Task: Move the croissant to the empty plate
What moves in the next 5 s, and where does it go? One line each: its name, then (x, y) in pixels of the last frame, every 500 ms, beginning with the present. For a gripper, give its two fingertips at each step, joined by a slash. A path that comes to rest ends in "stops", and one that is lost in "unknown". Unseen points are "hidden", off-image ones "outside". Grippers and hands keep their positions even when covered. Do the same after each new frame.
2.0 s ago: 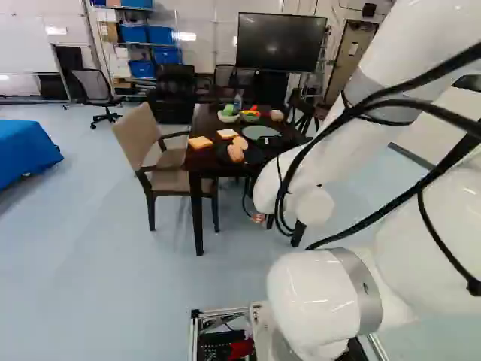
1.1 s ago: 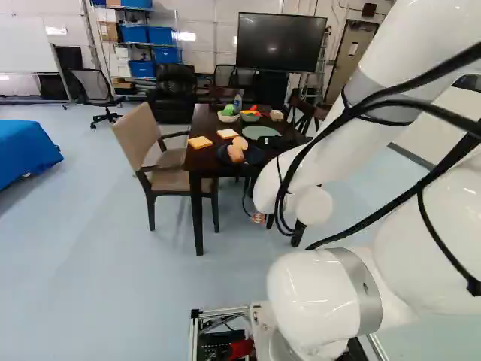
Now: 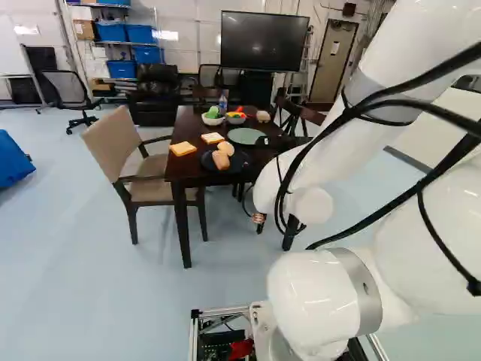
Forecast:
golden croissant: hidden (270, 156) (271, 163) (271, 168) hidden hidden hidden (271, 168) stops
robot's right gripper: (248, 166)/(281, 165) (248, 166)/(281, 165) (248, 166)/(281, 165) (248, 166)/(281, 165) (248, 164)/(280, 164) (249, 160)/(280, 160) (249, 157)/(279, 157) (249, 153)/(279, 155) (250, 154)/(281, 156) (254, 154)/(285, 156) (257, 153)/(288, 156)

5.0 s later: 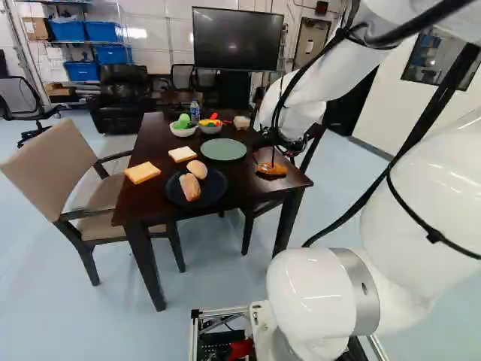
robot's right gripper: (257, 153)/(288, 156) (258, 153)/(289, 155) (261, 153)/(291, 149) (264, 159)/(290, 152) (265, 161)/(290, 154) (267, 163)/(287, 152) (271, 166)/(283, 151) (273, 166)/(280, 150) (272, 165)/(279, 149) (271, 171)/(278, 157) (270, 173)/(277, 159)

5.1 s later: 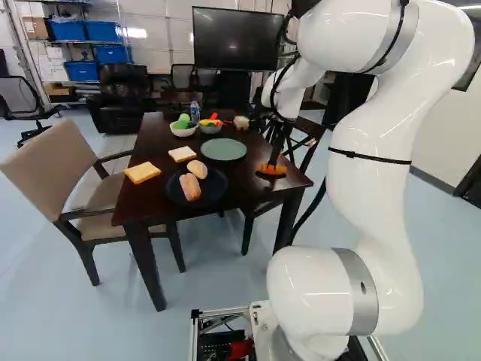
golden croissant: (271, 168) (271, 168) (271, 168) (271, 169) (271, 169) (271, 169) (270, 162) (265, 154) (257, 147) (250, 140) (241, 137)
robot's right gripper: (270, 173)/(277, 159) (270, 173)/(277, 159) (271, 173)/(276, 163) (271, 173)/(275, 164) (271, 173)/(275, 165) (271, 173)/(275, 165) (271, 166)/(275, 158) (265, 156)/(269, 148) (258, 147)/(261, 140) (250, 142)/(253, 134) (242, 138)/(244, 131)

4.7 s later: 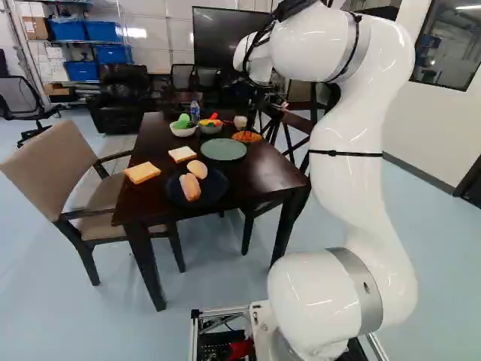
golden croissant: (247, 137) (238, 137) (234, 141) (232, 145) (231, 148) stops
robot's right gripper: (247, 140)/(249, 133) (238, 139)/(240, 132) (234, 144)/(236, 137) (232, 148)/(234, 141) (232, 149)/(234, 142) (231, 150)/(235, 137) (231, 147)/(235, 133) (232, 142)/(236, 129) (234, 138)/(238, 126) stops

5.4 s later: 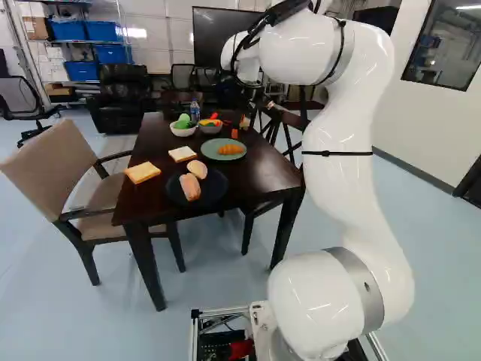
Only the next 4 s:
robot's right gripper: (234, 138)/(241, 125) (234, 141)/(244, 126) (235, 144)/(249, 129) (237, 148)/(256, 133) (239, 153)/(263, 140) (242, 157)/(270, 148) (245, 160)/(275, 155) (247, 164)/(278, 161) (248, 165)/(280, 165)

